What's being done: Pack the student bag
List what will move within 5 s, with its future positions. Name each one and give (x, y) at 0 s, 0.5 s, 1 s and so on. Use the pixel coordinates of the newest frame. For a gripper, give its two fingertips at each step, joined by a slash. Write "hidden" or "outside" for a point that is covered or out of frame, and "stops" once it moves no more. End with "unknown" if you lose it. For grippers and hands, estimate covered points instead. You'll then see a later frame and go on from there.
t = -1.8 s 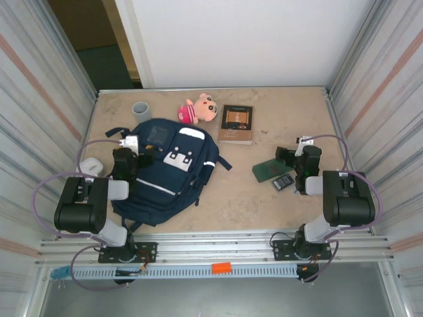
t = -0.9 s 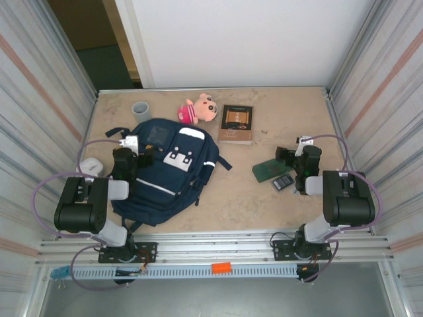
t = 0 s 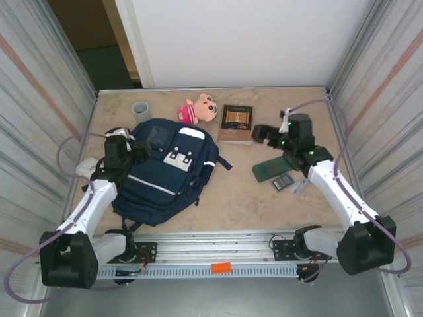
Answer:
navy blue backpack: (165, 171) (171, 171) (178, 171) (184, 171) (182, 171) (179, 170) (176, 170) (176, 170) (172, 164) (172, 172) (170, 177)
left gripper: (148, 143)/(151, 156) (163, 162)/(163, 169) (176, 173)/(176, 177) (176, 172)/(177, 177) (166, 168)/(168, 174) (172, 164)/(173, 173) (178, 160)/(179, 171) (197, 192)/(190, 202) (192, 185)/(190, 188) (182, 172)/(180, 175) (177, 176)/(175, 179)
right gripper: (255, 126)/(252, 139) (223, 153)/(222, 161) (206, 162)/(206, 167) (213, 155)/(213, 161) (219, 159)/(218, 166) (219, 154)/(217, 163) (221, 149)/(219, 159) (235, 161)/(233, 172) (237, 164)/(235, 175) (228, 180)/(229, 191) (221, 174)/(221, 186)

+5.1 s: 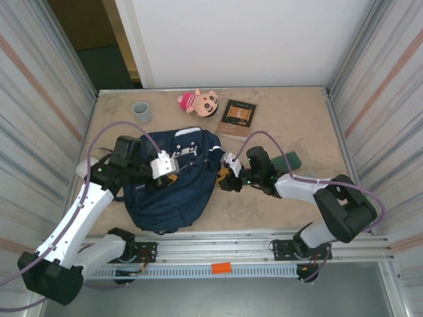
navy blue backpack: (169, 178) (169, 174) (170, 172) (171, 169) (172, 164) (173, 160) (179, 162) (181, 164) (179, 164) stops
left gripper: (176, 177)/(174, 180) (176, 170)/(174, 173) (178, 166)/(176, 170) (180, 162)/(178, 165) (185, 157)/(183, 160) (193, 152)/(192, 156) (198, 154)/(196, 158) (198, 157)/(196, 164) (198, 172)/(196, 184) (202, 189)/(200, 205) (202, 188)/(200, 200)
right gripper: (220, 172)/(219, 185) (221, 176)/(218, 184) (212, 182)/(210, 189) (213, 178)/(212, 186) (210, 180)/(210, 188) (201, 183)/(201, 192) (206, 172)/(205, 180) (209, 166)/(207, 173) (204, 165)/(202, 171) (199, 162)/(198, 168) (197, 164)/(196, 170)

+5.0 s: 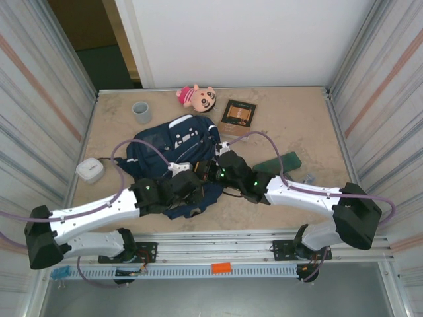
navy blue backpack: (176, 164) (176, 164) (179, 164) (181, 162) (182, 162) (185, 161) (190, 159) (200, 160) (201, 169) (202, 172) (198, 172)
left gripper: (202, 188)/(200, 200) (199, 192)/(198, 195) (183, 193)/(183, 196) (182, 192)/(181, 198) (188, 192)/(188, 199) (187, 191)/(188, 195) (188, 190)/(188, 194) (171, 185)/(171, 189) (162, 173)/(162, 177) (173, 162)/(173, 172) (189, 170)/(186, 178)
right gripper: (197, 164)/(196, 170) (199, 166)/(198, 171) (204, 162)/(202, 168) (202, 163)/(201, 169) (199, 165)/(198, 171) (201, 164)/(200, 169) (208, 159)/(208, 164) (218, 146)/(217, 150) (217, 138)/(217, 142) (213, 141)/(212, 145) (202, 144)/(201, 148)

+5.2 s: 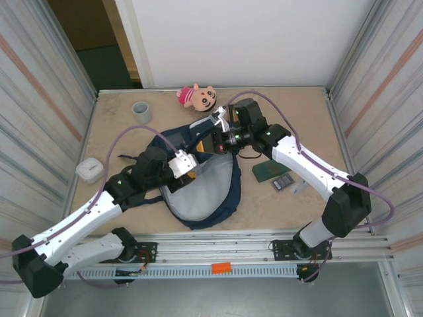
navy blue backpack: (196, 172) (190, 171) (185, 171) (181, 171) (181, 171) (181, 171) (181, 172) stops
brown and black book: (245, 122) (245, 122) (245, 122) (245, 122) (245, 122) (245, 122) (246, 122) (249, 124) (256, 129) (260, 134) (261, 136)
left gripper: (196, 174)/(191, 180) (186, 177)/(181, 184) (176, 181)/(172, 188) (181, 174)/(178, 182) (210, 152)/(208, 160) (235, 133)/(233, 143) (243, 127)/(239, 138) (248, 126)/(243, 137) (248, 131)/(244, 141) (248, 134)/(245, 143) (249, 134)/(247, 143)
right gripper: (198, 146)/(197, 150) (211, 144)/(211, 150) (225, 142)/(224, 150) (238, 138)/(238, 147) (251, 130)/(250, 139) (262, 124)/(260, 133) (262, 122)/(260, 132) (264, 122)/(261, 133) (267, 126)/(265, 136) (270, 130)/(267, 138) (271, 133)/(268, 141)

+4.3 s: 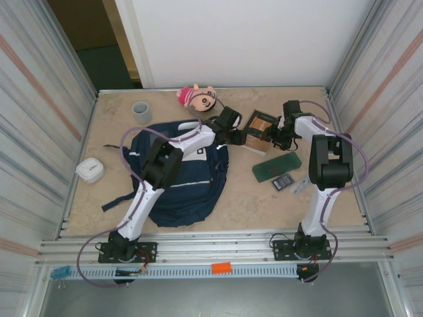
brown and black book: (260, 133) (261, 135) (261, 138) (261, 138) (262, 138) (262, 138) (259, 138) (248, 137) (234, 135) (234, 146) (237, 145)
green pencil case: (277, 167) (277, 170) (278, 172) (278, 173) stops
small grey calculator: (283, 182) (283, 185) (283, 188) (283, 189) stops
left gripper: (247, 134)/(245, 143) (249, 134)/(246, 143) (250, 134)/(248, 143) (252, 136)/(250, 143) (253, 135)/(251, 140) (253, 133)/(251, 138) (250, 137)/(249, 142) (239, 142)/(238, 147) (223, 147)/(222, 151) (221, 159)/(220, 163) (223, 159)/(222, 163)
right gripper: (270, 129)/(267, 137) (270, 132)/(268, 140) (271, 135)/(268, 143) (272, 136)/(269, 145) (272, 138)/(269, 147) (271, 140)/(267, 148) (267, 141)/(264, 149) (267, 140)/(264, 149) (269, 137)/(267, 148) (247, 153)/(244, 159) (241, 158)/(239, 163)

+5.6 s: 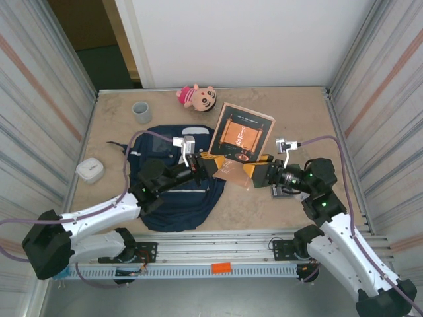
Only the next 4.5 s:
brown and black book: (241, 143) (240, 160) (239, 178) (238, 197) (233, 194) (233, 179) (238, 161) (246, 156) (247, 159) (250, 161)
left gripper: (225, 157)/(223, 160) (215, 159)/(219, 175) (206, 162)/(214, 190) (210, 172)/(215, 204) (213, 181)/(213, 199) (204, 172)/(209, 186) (199, 158)/(205, 176) (183, 185)/(187, 202) (174, 199)/(173, 211) (175, 195)/(172, 200)
right gripper: (246, 163)/(243, 168) (249, 173)/(247, 178) (252, 183)/(250, 189) (252, 198)/(251, 203) (249, 192)/(246, 199) (250, 172)/(245, 181) (251, 163)/(249, 168) (255, 158)/(253, 161) (255, 160)/(253, 164) (259, 162)/(257, 166)

